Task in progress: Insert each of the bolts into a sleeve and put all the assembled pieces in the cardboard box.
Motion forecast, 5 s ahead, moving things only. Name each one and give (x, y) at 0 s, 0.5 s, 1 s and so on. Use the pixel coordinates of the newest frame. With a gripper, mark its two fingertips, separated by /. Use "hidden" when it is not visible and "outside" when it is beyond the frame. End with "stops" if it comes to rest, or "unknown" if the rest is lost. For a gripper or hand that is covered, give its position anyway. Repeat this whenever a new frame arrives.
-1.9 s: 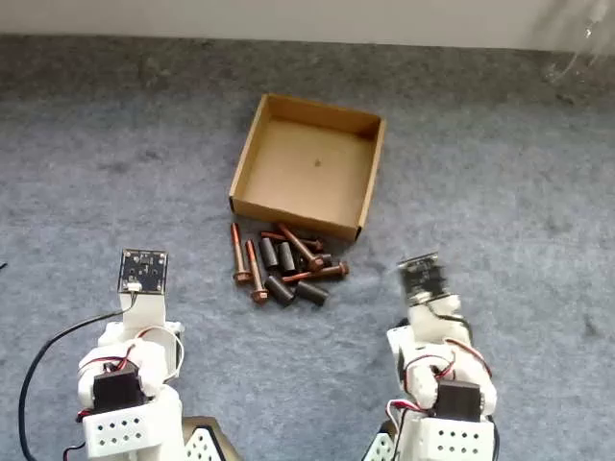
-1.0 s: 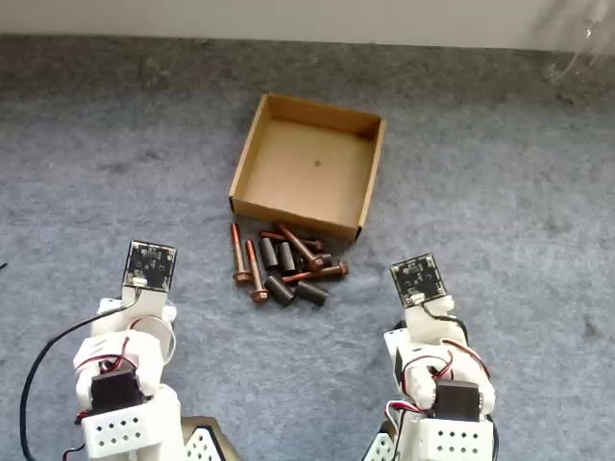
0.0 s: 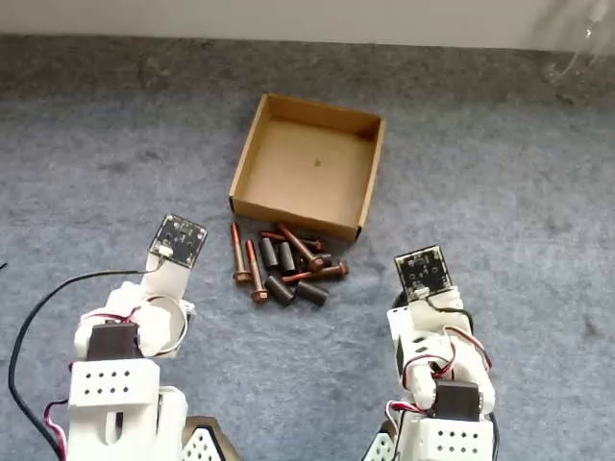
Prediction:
black sleeve: (311, 293) (311, 293) (311, 293) hidden hidden hidden hidden hidden (380, 294) (375, 295) hidden
left gripper: (154, 303)/(164, 306) (156, 312)/(166, 316) (156, 313)/(166, 316) (156, 314)/(166, 318) (156, 314)/(166, 318) (156, 314)/(166, 318) (156, 315)/(167, 319) (157, 316)/(167, 320) (157, 316)/(167, 320) (166, 309)/(177, 313) (189, 293)/(201, 297)
right gripper: (400, 298)/(409, 294) (377, 308)/(391, 301) (304, 298)/(327, 278) (299, 303)/(321, 283) (308, 300)/(322, 284) (329, 295)/(345, 282) (356, 294)/(374, 284) (375, 295)/(396, 286) (368, 296)/(391, 286) (364, 298)/(382, 289) (359, 300)/(377, 291)

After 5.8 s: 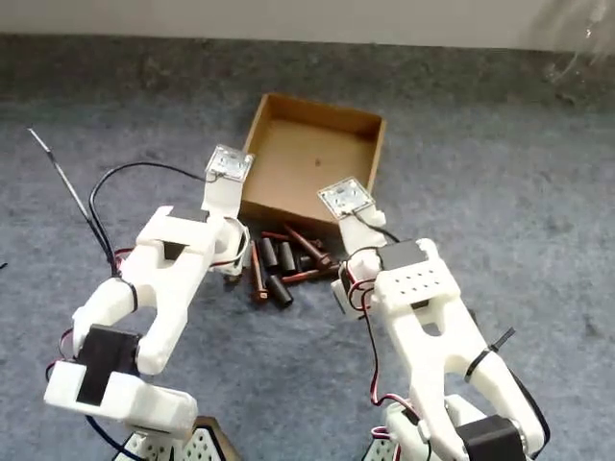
copper bolt: (234, 255) (214, 260) (195, 264) (184, 267) (183, 264) (179, 251) (175, 241) (174, 246) (173, 254) (171, 267) (171, 266)
left gripper: (226, 267)/(239, 271) (194, 256)/(221, 258) (163, 245)/(202, 244) (155, 256)/(203, 249) (170, 288)/(219, 273) (144, 272)/(183, 262) (132, 256)/(170, 239) (141, 256)/(171, 242) (147, 259)/(170, 251) (145, 270)/(167, 272) (146, 268)/(176, 260)

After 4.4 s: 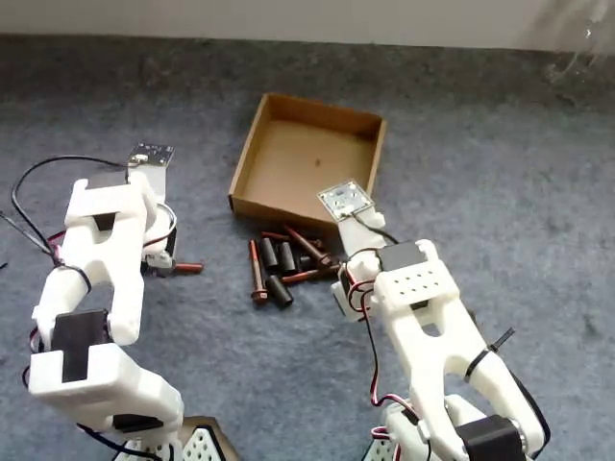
copper bolt: (171, 267) (171, 266) (171, 267) (170, 272) (169, 281) (138, 296) (141, 287) (144, 278) (186, 272) (189, 302) (194, 304)
left gripper: (145, 271)/(165, 275) (146, 269)/(174, 262) (147, 268)/(181, 255) (146, 274)/(176, 266) (146, 282)/(180, 279) (105, 298)/(142, 299) (118, 281)/(146, 283) (132, 265)/(150, 267) (187, 256)/(202, 263) (187, 283)/(201, 288) (192, 286)/(206, 290)

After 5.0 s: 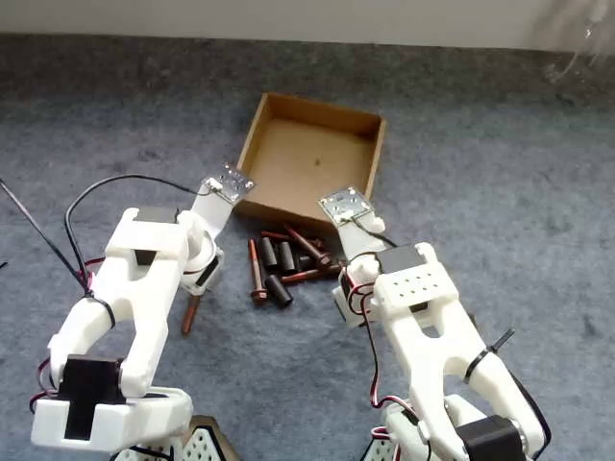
copper bolt: (194, 304) (192, 271) (190, 237) (188, 203) (181, 206) (201, 221) (212, 228) (227, 233) (232, 239) (234, 241) (242, 244)
black sleeve: hidden hidden hidden hidden (246, 281) (239, 279) (241, 282) (244, 289) (248, 292) (251, 290) (256, 290)
left gripper: (192, 286)/(206, 290) (188, 258)/(203, 261) (185, 229)/(200, 231) (181, 201)/(197, 202) (172, 198)/(193, 194) (190, 213)/(213, 208) (201, 218)/(225, 216) (215, 222)/(238, 223) (221, 227)/(244, 229) (223, 228)/(245, 231) (230, 231)/(252, 235)
right gripper: (355, 308)/(372, 299) (331, 300)/(348, 289) (308, 292)/(324, 280) (284, 284)/(301, 271) (232, 293)/(251, 274) (225, 291)/(246, 271) (228, 294)/(249, 275) (234, 300)/(253, 281) (239, 303)/(257, 284) (241, 302)/(259, 284) (246, 303)/(264, 284)

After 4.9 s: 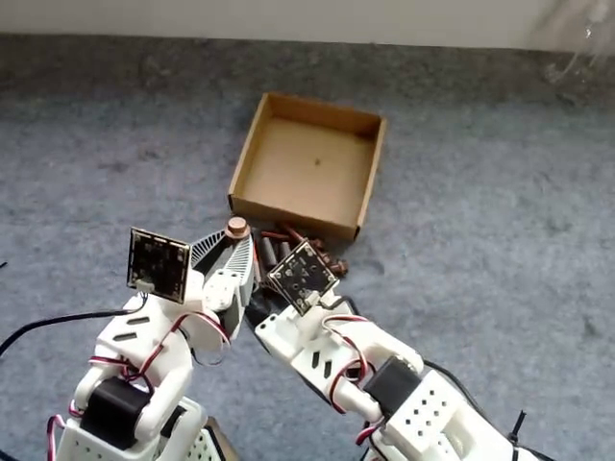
copper bolt: (239, 244) (251, 246) (270, 258) (296, 234) (303, 187) (281, 160) hidden hidden (289, 189) (289, 189) (294, 195)
black sleeve: (256, 291) (258, 287) (272, 276) (297, 241) (303, 189) hidden hidden hidden (289, 189) (289, 189) (294, 195)
left gripper: (228, 230)/(250, 234) (239, 232)/(261, 239) (258, 247)/(282, 255) (245, 239)/(275, 248) (238, 238)/(270, 247) (203, 222)/(235, 225) stops
right gripper: (245, 303)/(263, 284) (250, 300)/(266, 281) (267, 286)/(286, 270) (284, 246)/(310, 229) (288, 187)/(315, 179) (273, 165)/(295, 158) (274, 183)/(298, 179) (273, 188)/(302, 183) (327, 175)/(361, 171) (345, 213)/(377, 209) (353, 226)/(381, 217)

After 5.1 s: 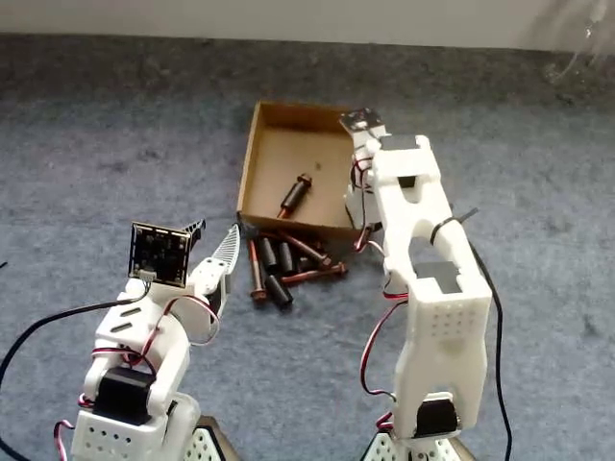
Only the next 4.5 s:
black sleeve: (279, 291) (279, 291) (279, 291) hidden hidden hidden (273, 303) (275, 304) (292, 293) hidden
left gripper: (204, 221)/(236, 226) (203, 229)/(236, 233) (159, 269)/(193, 276) (128, 301)/(162, 304) (111, 308)/(145, 308) (111, 308)/(145, 308) (111, 308)/(145, 308) (111, 308)/(145, 308) (111, 308)/(145, 308) (156, 288)/(189, 296)
right gripper: (355, 227)/(381, 217) (356, 227)/(382, 217) (325, 220)/(352, 207) (279, 277)/(306, 258) (263, 308)/(290, 288) (264, 307)/(289, 288) (264, 307)/(288, 289) (267, 309)/(285, 295) (283, 298)/(301, 285) (357, 310)/(375, 302)

